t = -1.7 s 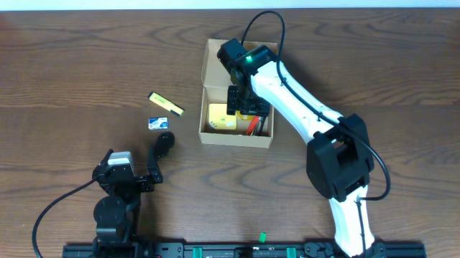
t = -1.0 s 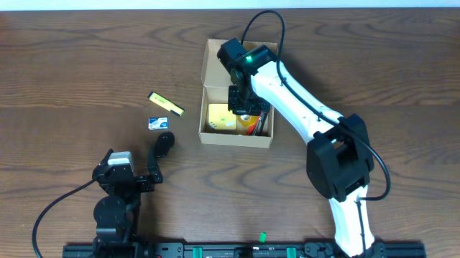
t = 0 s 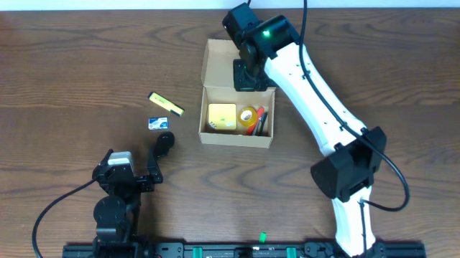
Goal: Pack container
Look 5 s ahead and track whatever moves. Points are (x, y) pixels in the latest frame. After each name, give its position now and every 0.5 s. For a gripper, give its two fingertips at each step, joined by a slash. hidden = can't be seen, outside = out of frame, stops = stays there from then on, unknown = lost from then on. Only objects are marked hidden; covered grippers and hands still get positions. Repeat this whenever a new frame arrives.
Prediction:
robot's left gripper: (113, 150)/(150, 147) (113, 150)/(150, 147) (113, 150)/(150, 147) (113, 150)/(150, 147) (113, 150)/(150, 147) (113, 150)/(150, 147) (113, 150)/(150, 147) (113, 150)/(150, 147) (122, 145)/(159, 146) (124, 142)/(161, 145) (115, 106)/(153, 105)
robot's right gripper: (253, 86)/(253, 86) (269, 102)/(269, 102) (322, 144)/(322, 144) (309, 152)/(309, 152) (284, 162)/(312, 150) (279, 165)/(315, 150) stops

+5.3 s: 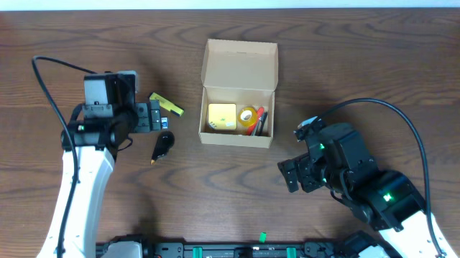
black correction tape dispenser: (163, 145) (163, 145) (163, 145) (163, 145) (163, 145) (162, 145) (156, 144) (155, 143) (155, 107) (186, 80) (224, 94)
robot's left gripper: (124, 111)/(160, 110) (133, 126)/(165, 118) (131, 130)/(164, 125) (140, 134)/(172, 137) (146, 146)/(177, 153) (151, 146)/(171, 151) (149, 147)/(161, 149) (150, 149)/(160, 150) (149, 108)/(160, 109) (185, 81)/(196, 84) (217, 87)/(221, 98)

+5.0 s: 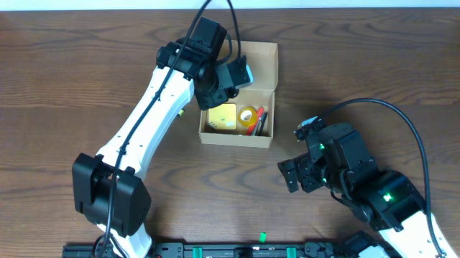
black correction tape dispenser: (224, 94) (226, 100) (226, 105) stops
robot's left gripper: (217, 87)/(221, 98) (222, 96)/(222, 106) (224, 101)/(224, 111) (223, 103)/(223, 114) (220, 99)/(221, 115) (216, 76)/(217, 93) (151, 67)/(169, 84) (141, 93)/(167, 98) (144, 116)/(171, 120) (143, 118)/(170, 122) (145, 119)/(169, 119)

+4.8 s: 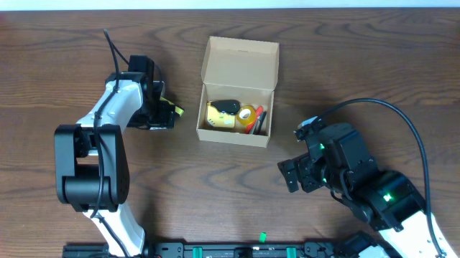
small blue and white staple box: (158, 123) (158, 123) (158, 123) (158, 124) (157, 124) hidden hidden (216, 106) (213, 112) (211, 120) (215, 122)
robot's left gripper: (144, 123)/(170, 124) (145, 120)/(169, 119) (147, 125)/(168, 123) (149, 124)/(166, 122) (149, 127)/(164, 125) (162, 79)/(178, 80) (206, 85)/(221, 89) (209, 101)/(225, 106) (204, 108)/(219, 111) (203, 116)/(219, 120) (209, 116)/(224, 121)

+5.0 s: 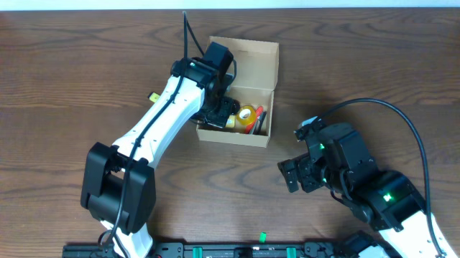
yellow highlighter: (166, 104) (166, 104) (166, 104) (166, 104) (166, 104) (166, 104) (166, 104) (166, 104) (166, 103) (165, 98) (165, 91)
robot's left gripper: (209, 116)/(224, 121) (209, 119)/(224, 122) (209, 119)/(224, 122) (207, 119)/(226, 122) (200, 97)/(219, 100) (148, 89)/(169, 82) (163, 104)/(173, 91) (168, 114)/(175, 101) (169, 112)/(173, 105) (170, 110)/(173, 106) (163, 89)/(168, 86)

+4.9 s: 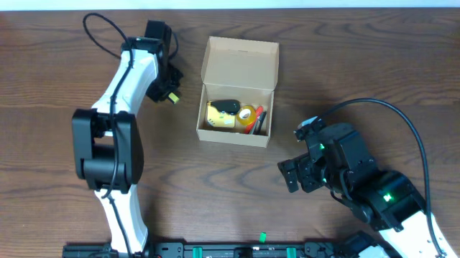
yellow highlighter: (162, 91) (180, 93) (209, 99) (223, 109) (224, 118) (224, 125) (222, 129) stops
robot's left gripper: (165, 93)/(169, 90) (186, 82)/(192, 83) (218, 91)/(220, 97) (225, 106)/(224, 111) (227, 114)/(225, 120) (227, 113)/(224, 122) (230, 107)/(228, 113) (215, 75)/(215, 76) (141, 38)/(141, 39) (155, 47)/(155, 47) (157, 44)/(157, 44)

